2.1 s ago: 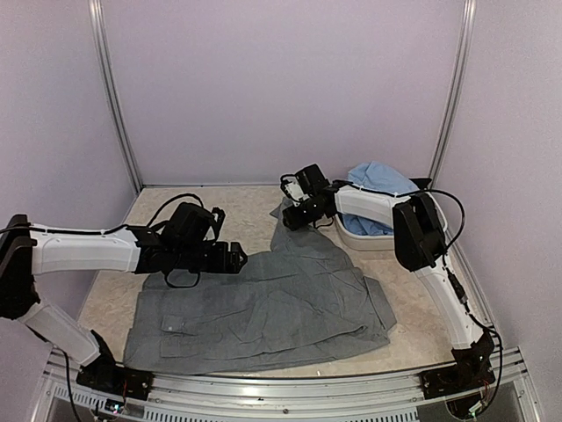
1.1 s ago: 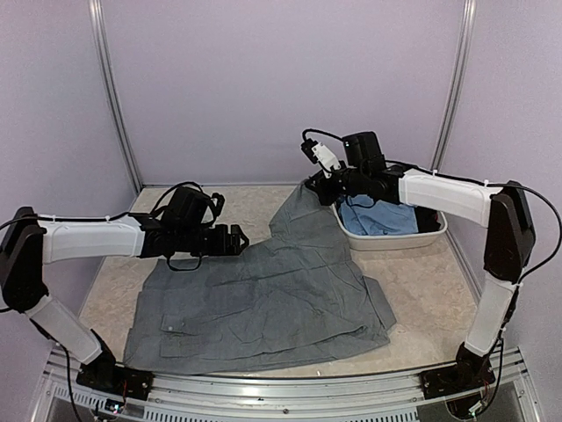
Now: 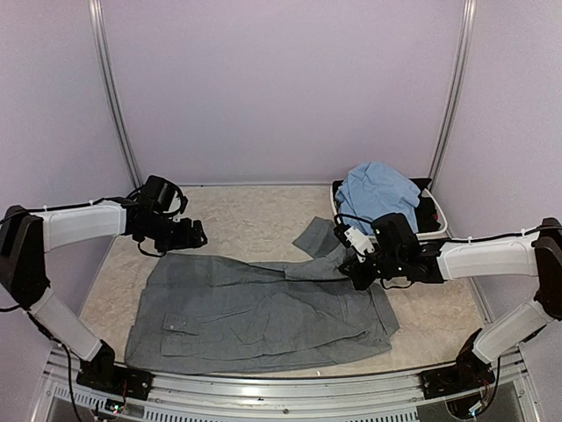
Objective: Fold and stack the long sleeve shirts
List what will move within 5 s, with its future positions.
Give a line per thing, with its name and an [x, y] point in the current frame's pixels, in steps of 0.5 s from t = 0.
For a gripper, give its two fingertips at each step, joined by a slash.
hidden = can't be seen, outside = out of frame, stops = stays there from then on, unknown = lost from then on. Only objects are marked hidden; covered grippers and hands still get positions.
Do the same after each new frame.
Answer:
robot's left gripper: [180, 245]/[206, 241] [150, 244]/[168, 239] [150, 251]/[163, 247] [160, 259]/[171, 255] [184, 246]/[197, 249] [234, 243]/[241, 257] [230, 262]/[235, 273] [227, 269]/[228, 271] [226, 261]/[226, 261] [224, 261]/[224, 261] [224, 281]/[224, 281]
robot's right gripper: [340, 269]/[340, 269] [339, 278]/[339, 278] [338, 284]/[338, 283] [342, 291]/[342, 291] [342, 288]/[342, 288] [339, 282]/[340, 282] [339, 285]/[339, 285] [339, 284]/[339, 284] [341, 284]/[341, 284] [345, 278]/[345, 278] [348, 280]/[348, 280]

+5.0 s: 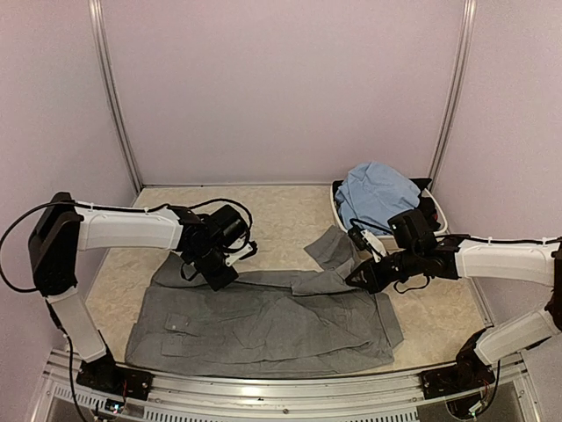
grey long sleeve shirt: [263, 316] [265, 320] [266, 322] [268, 324] [268, 325] [269, 327] [269, 327] [269, 327] [271, 326] stops
robot's left gripper: [223, 280]/[223, 280] [221, 291]/[222, 292] [212, 305]/[216, 309] [215, 298]/[225, 306] [221, 281]/[241, 295] [239, 281]/[260, 297] [223, 289]/[252, 303] [206, 294]/[239, 300] [192, 308]/[226, 308] [181, 303]/[215, 302] [190, 280]/[224, 281]
robot's right gripper: [347, 281]/[348, 280] [351, 283]/[351, 283] [356, 289]/[356, 289] [359, 288]/[360, 288] [362, 285]/[362, 285] [366, 311]/[373, 310] [351, 270]/[373, 267] [347, 261]/[361, 257] [359, 236]/[359, 236] [375, 212]/[375, 211] [361, 242]/[361, 242]

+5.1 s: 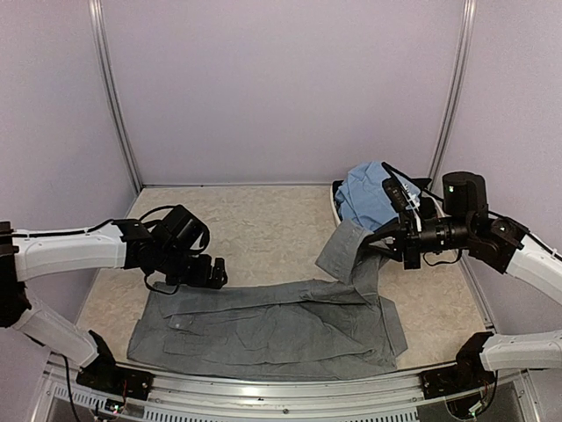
robot's left gripper: [192, 278]/[226, 280] [206, 271]/[240, 277] [283, 260]/[299, 277] [318, 271]/[321, 290] [324, 290]/[324, 290] [314, 232]/[314, 232] [319, 210]/[319, 210] [320, 197]/[320, 197] [316, 212]/[316, 201] [284, 208]/[303, 220] [295, 229]/[318, 268]
robot's right gripper: [362, 243]/[362, 243] [362, 259]/[362, 259] [348, 284]/[348, 284] [347, 284]/[347, 284] [347, 282]/[347, 282] [347, 265]/[352, 250] [349, 270]/[362, 252] [338, 257]/[349, 241] [346, 236]/[347, 235] [326, 266]/[326, 266] [320, 265]/[320, 265]

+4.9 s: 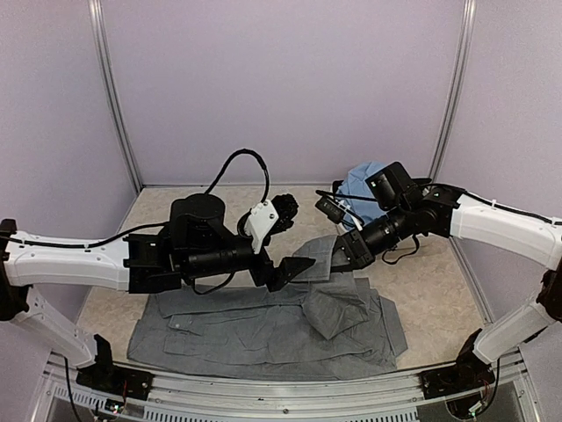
grey long sleeve shirt: [270, 324] [270, 324] [270, 324] [271, 320] [272, 309] [276, 309] [277, 315] [278, 311] [275, 322] [271, 328] [271, 334]
robot's left gripper: [293, 226]/[314, 262] [307, 247]/[325, 284] [320, 255]/[327, 270] [321, 258]/[321, 258] [287, 153]/[287, 154] [340, 189]/[340, 189] [346, 203]/[347, 203] [355, 195]/[355, 195] [372, 240]/[373, 240] [372, 266]/[373, 267] [377, 285]/[378, 287]
robot's right gripper: [320, 268]/[320, 268] [319, 261]/[319, 261] [319, 267]/[320, 267] [321, 267]/[321, 267] [330, 257]/[340, 253] [359, 230]/[371, 226] [366, 233]/[381, 228] [367, 239]/[382, 234] [365, 247]/[380, 241] [363, 256]/[377, 251] [357, 271]/[369, 268]

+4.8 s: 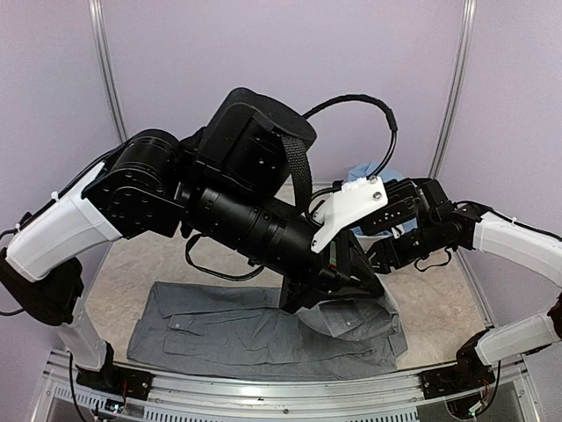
grey long sleeve shirt: [270, 331] [272, 338] [272, 338] [272, 338] [272, 338] [271, 336] [269, 327] [265, 320] [265, 324] stops
robot's left gripper: [380, 290]/[381, 292] [369, 262]/[369, 262] [307, 300]/[319, 320] [289, 341]/[300, 354] [288, 344]/[295, 351] [294, 352]/[294, 352] [260, 250]/[260, 250] [203, 234]/[203, 234] [201, 257]/[201, 257] [203, 257]/[203, 257] [200, 246]/[200, 246]
robot's right gripper: [359, 267]/[372, 262] [355, 273]/[368, 270] [357, 281]/[368, 277] [356, 281]/[367, 277] [355, 282]/[366, 279] [355, 283]/[366, 279] [356, 278]/[367, 275] [354, 281]/[365, 278] [348, 290]/[359, 287] [342, 299]/[353, 294] [340, 294]/[352, 289]

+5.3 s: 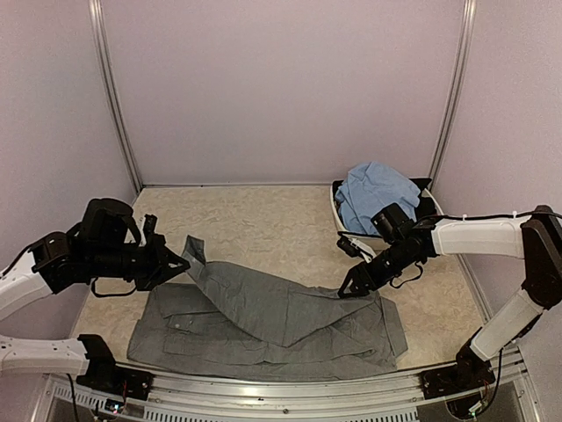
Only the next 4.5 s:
robot's left gripper: [188, 265]/[188, 265] [180, 299]/[180, 299] [180, 293]/[180, 292] [188, 273]/[188, 273] [184, 287]/[184, 287] [207, 252]/[207, 252] [214, 213]/[214, 213] [214, 238]/[214, 238] [185, 269]/[185, 269] [186, 293]/[187, 292]
robot's right gripper: [339, 295]/[350, 290] [339, 296]/[351, 291] [338, 297]/[348, 292] [330, 294]/[340, 288] [327, 298]/[336, 292] [329, 298]/[338, 291] [328, 291]/[337, 284] [329, 293]/[338, 286] stops

